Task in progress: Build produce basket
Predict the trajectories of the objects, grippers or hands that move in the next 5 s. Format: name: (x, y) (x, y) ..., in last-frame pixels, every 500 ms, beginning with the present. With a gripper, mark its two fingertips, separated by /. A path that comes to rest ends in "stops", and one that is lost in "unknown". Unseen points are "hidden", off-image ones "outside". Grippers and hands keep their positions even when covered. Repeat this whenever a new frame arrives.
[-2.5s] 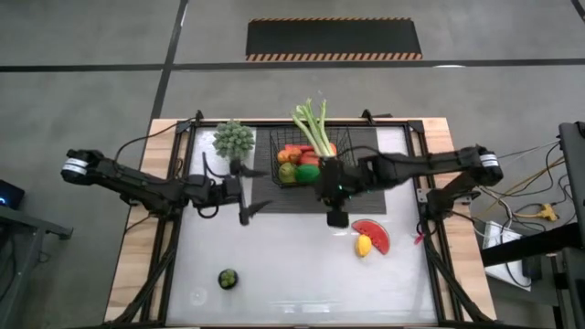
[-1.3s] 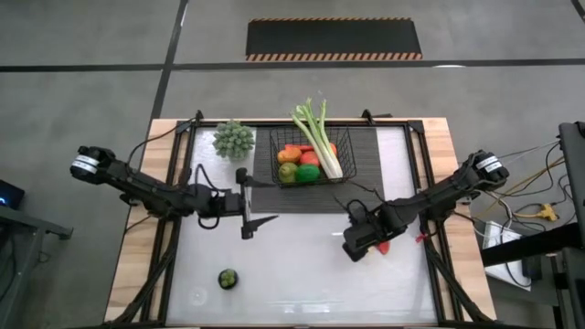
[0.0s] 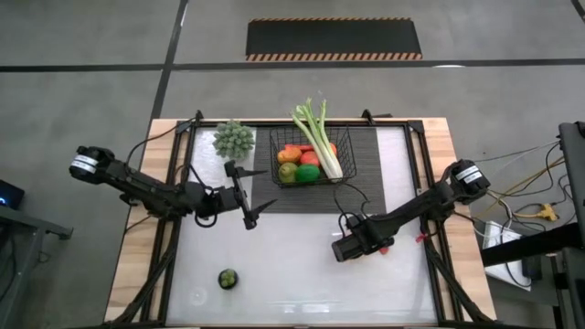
yellow lemon: hidden (319, 207) (310, 175) hidden hidden hidden (326, 173) stops
robot's left gripper: (267, 173)/(276, 199) (267, 173)/(276, 199) (267, 173)/(276, 199) (267, 172)/(276, 198) (269, 175)/(277, 201) (269, 222)/(269, 247) (242, 260)/(243, 285) (222, 268)/(225, 291) (223, 269)/(227, 290) (237, 277)/(239, 292) (265, 236)/(260, 251)
robot's right gripper: (352, 253)/(361, 250) (333, 241)/(340, 236) (307, 171)/(314, 164) (317, 157)/(329, 150) (317, 163)/(330, 151) (325, 181)/(335, 165) (328, 179)/(338, 164) (327, 179)/(337, 164) (327, 180)/(337, 165) (327, 184)/(335, 168) (337, 200)/(341, 185)

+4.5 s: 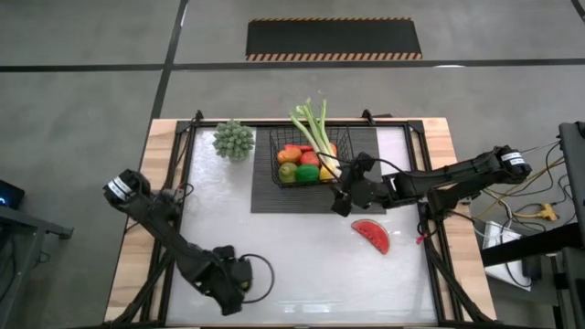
watermelon slice: (371, 235) (371, 235) (371, 235) (371, 235) (371, 235) (371, 235) (371, 235) (371, 235) (370, 235) (365, 237) (343, 243)
robot's left gripper: (237, 277)/(239, 292) (265, 236)/(260, 251) (292, 158)/(290, 172) (284, 139)/(286, 152) (282, 134)/(284, 149) (280, 134)/(282, 151) (290, 153)/(292, 173) (286, 182)/(286, 204) stops
robot's right gripper: (327, 184)/(335, 168) (337, 200)/(341, 185) (338, 215)/(341, 199) (337, 215)/(340, 199) (336, 215)/(339, 199) (336, 215)/(340, 200) (363, 220)/(372, 211) (376, 231)/(386, 223) (370, 234)/(377, 227) (369, 234)/(373, 230) (355, 237)/(357, 233)

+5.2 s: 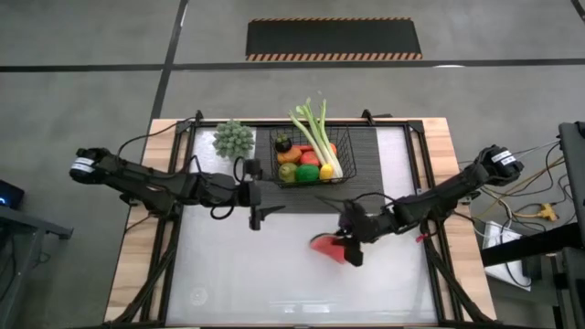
watermelon slice: (329, 247) (316, 207) (304, 168) (294, 137) (300, 140) (305, 143) (306, 142) stops
robot's left gripper: (285, 182)/(285, 205) (275, 172)/(279, 196) (265, 169)/(269, 192) (263, 167)/(268, 191) (259, 166)/(265, 189) (272, 175)/(275, 197) (281, 204)/(277, 213) (281, 184)/(281, 184) (278, 200)/(278, 201) (262, 204)/(262, 204) (243, 201)/(243, 201)
robot's right gripper: (334, 243)/(335, 238) (308, 181)/(310, 176) (307, 138)/(311, 134) (304, 135)/(308, 132) (302, 136)/(310, 131) (311, 147)/(320, 137) (318, 168)/(327, 157) (319, 171)/(327, 160) (317, 191)/(322, 177) (331, 204)/(332, 190) (354, 192)/(356, 178)

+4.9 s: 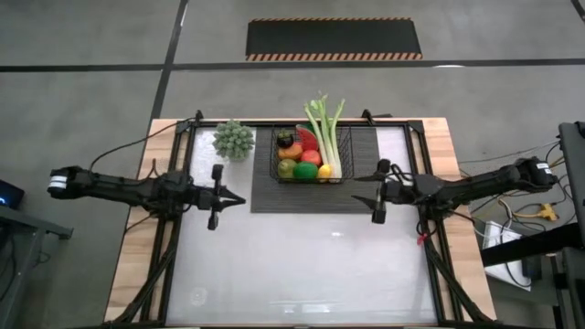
robot's left gripper: (246, 202)/(246, 202) (236, 199)/(236, 199) stops
robot's right gripper: (350, 194)/(352, 180) (363, 188)/(365, 174) (369, 187)/(371, 173) stops

